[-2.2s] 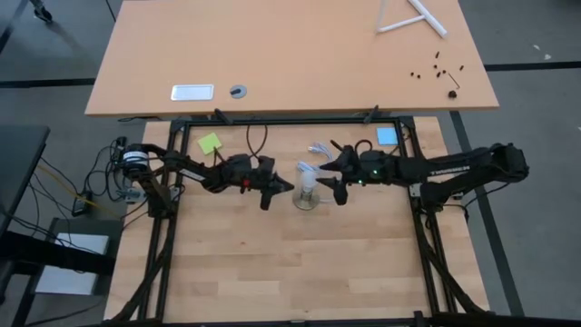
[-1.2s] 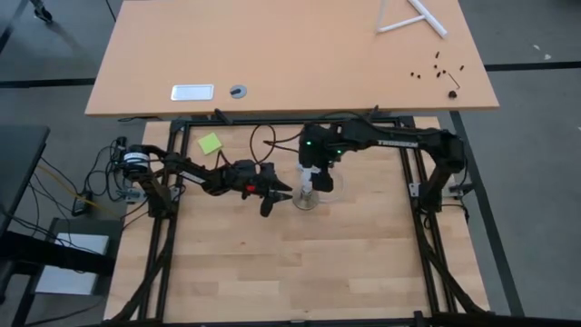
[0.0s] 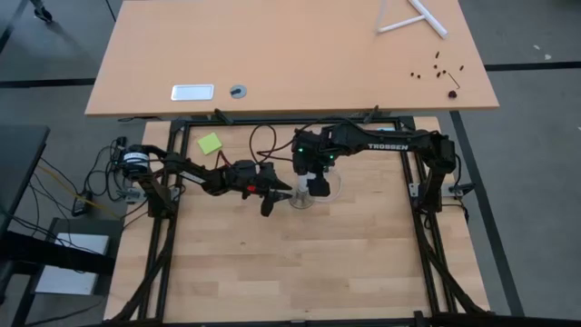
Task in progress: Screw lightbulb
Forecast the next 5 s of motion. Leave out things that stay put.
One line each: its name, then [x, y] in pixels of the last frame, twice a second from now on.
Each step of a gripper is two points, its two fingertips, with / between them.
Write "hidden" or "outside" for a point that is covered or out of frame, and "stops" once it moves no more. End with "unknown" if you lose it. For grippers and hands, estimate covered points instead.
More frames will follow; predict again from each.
robot's left gripper: [292, 189]/[292, 197] [293, 187]/[293, 195] [293, 187]/[293, 195] [293, 189]/[293, 196] [293, 189]/[293, 197] [293, 189]/[293, 197] [293, 189]/[293, 197] [292, 189]/[293, 197] [292, 189]/[293, 196] [292, 182]/[294, 189] [303, 194]/[303, 201]
robot's right gripper: [307, 187]/[306, 170] [298, 180]/[296, 163] [309, 178]/[309, 157] [307, 178]/[306, 159] [307, 186]/[305, 168] [306, 191]/[304, 173] [306, 191]/[304, 175] [304, 187]/[302, 170] [307, 191]/[303, 174] [309, 192]/[306, 174] [316, 198]/[312, 180]

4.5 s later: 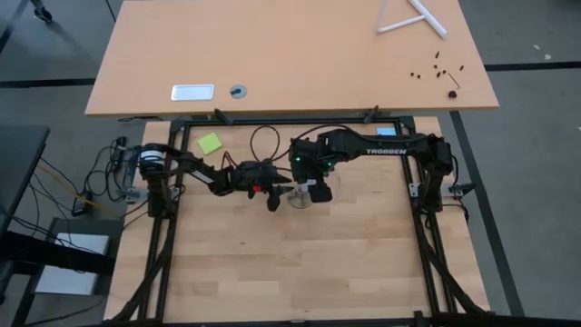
white lightbulb: [306, 179] [312, 183] [314, 186] stops
round metal lamp base with socket: [301, 196] [307, 200] [310, 203] stops
robot's left gripper: [292, 182]/[294, 189] [303, 194]/[303, 201] [304, 196]/[304, 204] stops
robot's right gripper: [309, 192]/[306, 174] [316, 198]/[312, 180] [316, 200]/[312, 183] [316, 201]/[312, 184] [316, 199]/[312, 182] [316, 199]/[312, 182] [319, 203]/[314, 184] [314, 202]/[310, 183] [324, 198]/[315, 180] stops

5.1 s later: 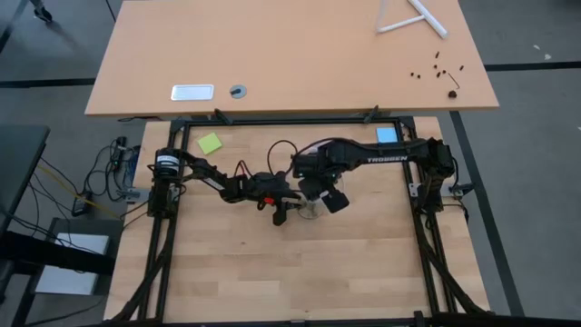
robot's right gripper: [324, 200]/[315, 185] [324, 199]/[317, 185] [324, 199]/[318, 186] [324, 202]/[318, 189] [320, 202]/[315, 188] [322, 203]/[318, 189] [323, 203]/[319, 189] [324, 203]/[320, 188] [323, 200]/[319, 185] [323, 193]/[320, 178] [330, 186]/[330, 185]

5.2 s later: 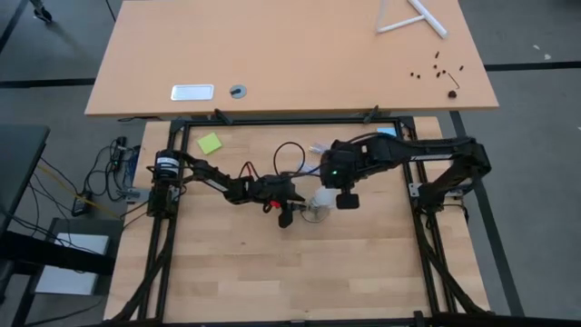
robot's left gripper: [305, 201]/[306, 207] [305, 202]/[305, 206] [301, 200]/[301, 204] [301, 194]/[302, 198] [307, 199]/[307, 199] [309, 201]/[309, 201] [311, 199]/[311, 200] [307, 204]/[307, 204] [306, 212]/[306, 212] [312, 210]/[312, 211] [312, 210]/[312, 210]
robot's right gripper: [332, 183]/[332, 181] [337, 180]/[337, 180] [337, 179]/[337, 178] [337, 186]/[337, 186] [335, 192]/[335, 191] [331, 193]/[331, 193] [330, 193]/[331, 193] [328, 193]/[328, 192] [326, 192]/[327, 192] [327, 186]/[327, 186] [327, 187]/[327, 187]

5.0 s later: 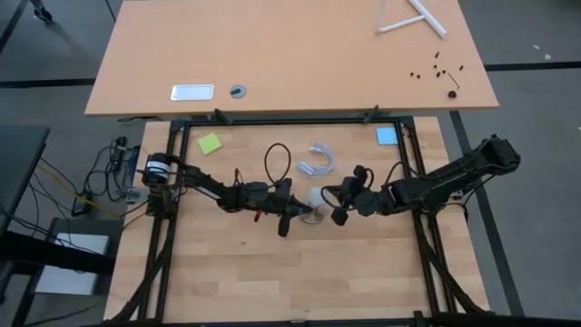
white lightbulb: [317, 197] [319, 197] [320, 197] [318, 198] [315, 200] [314, 201] [310, 200] [308, 199] [308, 199] [306, 196] [304, 194]
round metal lamp base with socket: [312, 212] [312, 212] [312, 212] [310, 213] [308, 215] [307, 215] [306, 212] [306, 210] [305, 210] [302, 208] [300, 207]
robot's left gripper: [312, 210]/[312, 210] [312, 210]/[312, 210] [312, 208]/[312, 209] [312, 206]/[312, 206] [314, 211]/[314, 211] [313, 211]/[313, 212] [308, 210]/[308, 210] [306, 208]/[306, 208] [305, 206]/[305, 206] [300, 202]/[300, 202] [296, 199]/[296, 199]
robot's right gripper: [327, 187]/[327, 187] [325, 187]/[325, 186] [329, 190]/[330, 189] [325, 188]/[325, 188] [321, 189]/[321, 189] [317, 190]/[317, 190] stops

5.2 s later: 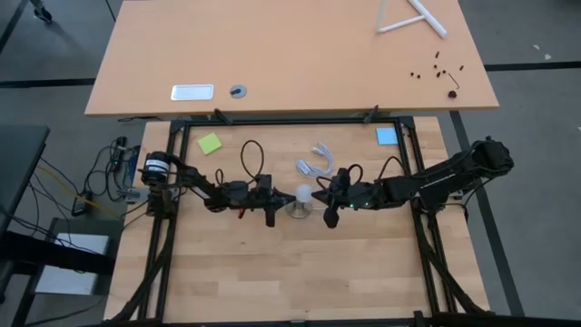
robot's left gripper: [296, 198]/[296, 198] [296, 198]/[296, 198] [286, 194]/[286, 194] [292, 197]/[292, 197] [294, 203]/[294, 206] [295, 192]/[298, 204] [298, 188]/[301, 202] [304, 190]/[307, 204] [307, 194]/[309, 203] stops
robot's right gripper: [312, 195]/[312, 194] [317, 190]/[317, 189] [310, 194]/[314, 178] [308, 195]/[311, 176] [309, 203]/[309, 184] [307, 202]/[307, 184] [307, 202]/[306, 183] [307, 202]/[307, 184] [308, 202]/[306, 184] [312, 200]/[310, 181] [314, 199]/[312, 179]

